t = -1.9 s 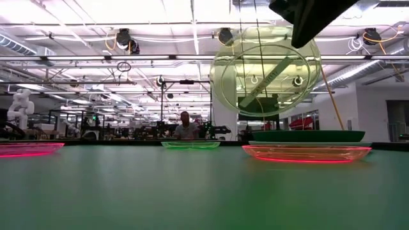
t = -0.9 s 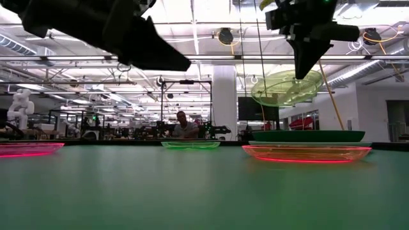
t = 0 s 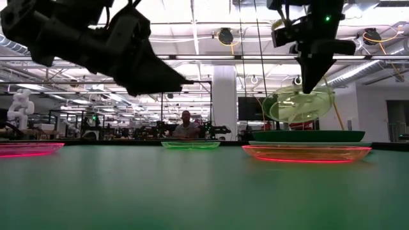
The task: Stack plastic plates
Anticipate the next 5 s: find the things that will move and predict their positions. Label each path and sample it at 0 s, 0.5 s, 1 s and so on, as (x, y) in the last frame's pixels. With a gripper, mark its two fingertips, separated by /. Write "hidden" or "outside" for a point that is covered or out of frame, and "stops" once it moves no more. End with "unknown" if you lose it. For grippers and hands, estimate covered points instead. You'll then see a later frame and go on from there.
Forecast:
translucent yellow plate: (298, 104) (310, 116) (307, 120) (304, 121) hidden hidden hidden hidden hidden hidden hidden
robot's right gripper: (305, 97)/(305, 97) (314, 113)/(314, 113) (310, 116)/(310, 116) (307, 117)/(306, 116) (305, 125)/(305, 123) (285, 88)/(285, 88) (296, 67)/(293, 69) (325, 50)/(319, 56) (345, 56)/(336, 63) (348, 91)/(335, 93) (347, 84)/(332, 87)

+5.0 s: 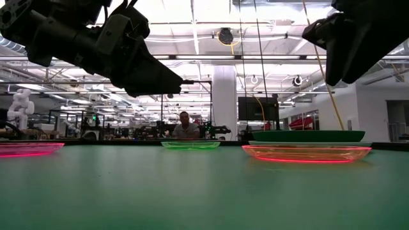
translucent orange plate: (306, 153) (306, 153) (306, 153) (306, 153) (306, 152) (302, 146) (297, 140) (285, 123) (286, 123) (282, 101) (285, 77)
robot's right gripper: (347, 84)/(332, 87) (365, 115)/(336, 115) (368, 146)/(337, 139) (370, 170)/(341, 160) (357, 167)/(350, 165) (353, 166)/(352, 166) (338, 146)/(338, 146) (321, 112)/(321, 112) (321, 113)/(321, 113) (313, 87)/(313, 87) (302, 52)/(302, 52)

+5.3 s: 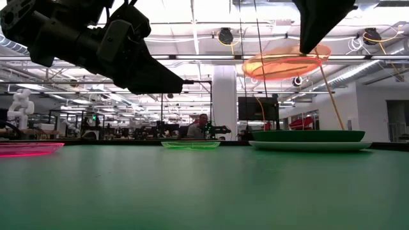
translucent orange plate: (286, 62) (287, 67) (284, 72) (295, 89) (307, 109) (304, 115) (300, 119) (303, 124) (301, 127) (300, 132) hidden
robot's left gripper: (183, 90)/(183, 84) (183, 89)/(183, 84) (183, 90)/(183, 85) (180, 96)/(180, 93) (180, 97)/(180, 93) stops
robot's right gripper: (305, 57)/(305, 57) (299, 64)/(299, 64) (290, 69)/(290, 69) (304, 94)/(304, 94) (310, 111)/(310, 111) (307, 112)/(307, 112) (301, 117)/(301, 117) (305, 122)/(305, 122) (302, 123)/(302, 122) (304, 127)/(303, 123) (283, 85)/(286, 85)

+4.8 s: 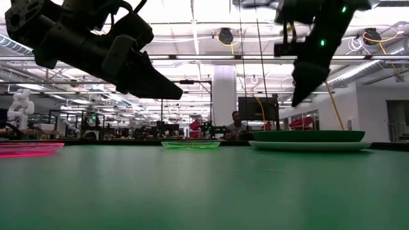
translucent green plate: (190, 145) (190, 145) (190, 145) (190, 145) (190, 145) (190, 145) (190, 145) (191, 143) (192, 140) (199, 131) (235, 104)
robot's left gripper: (182, 97)/(182, 94) (177, 107)/(180, 108) (178, 115)/(180, 121) (177, 121)/(177, 127) (176, 122)/(176, 128) (171, 141)/(169, 150) (175, 139)/(171, 150) (173, 142)/(169, 148) (168, 146)/(168, 147) (180, 139)/(180, 139) (217, 98)/(217, 98)
robot's right gripper: (292, 108)/(293, 104) (273, 67)/(275, 69) (270, 82)/(269, 81) (275, 84)/(272, 82) (275, 83)/(273, 83) (278, 87)/(276, 86) (292, 99)/(288, 97) (293, 100)/(289, 98) (293, 100)/(289, 98) (303, 77)/(299, 78) (353, 27)/(347, 32)

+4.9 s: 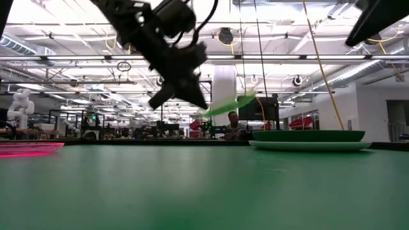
translucent green plate: (226, 105) (271, 99) (297, 123) (300, 126) (304, 128) (307, 130) hidden hidden hidden hidden hidden
robot's left gripper: (208, 109)/(208, 109) (252, 100)/(252, 101) (276, 121)/(276, 121) (281, 122)/(281, 122) (282, 121)/(282, 121) (284, 128)/(283, 130) (286, 120)/(284, 128) (248, 112)/(248, 113) (211, 119)/(207, 119) (168, 104)/(162, 113) (84, 72)/(74, 72)
robot's right gripper: (355, 42)/(347, 47) (351, 5)/(346, 11) outside/(361, 3) outside/(363, 2) outside/(362, 2) outside/(362, 2) outside/(362, 2) outside outside outside outside

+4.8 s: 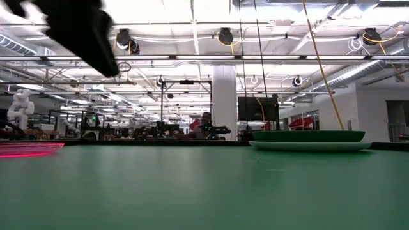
translucent pink plate: (16, 149) (16, 149) (16, 149) (16, 149) (16, 149) (16, 149) (16, 149) (19, 148) (24, 147) (28, 146) (38, 130)
robot's left gripper: (121, 77)/(116, 78) (36, 70)/(14, 68) outside outside outside outside outside outside outside outside (2, 124)/(1, 125)
robot's right gripper: outside outside (272, 24)/(271, 28) (257, 36)/(258, 37) (255, 38)/(256, 40) stops

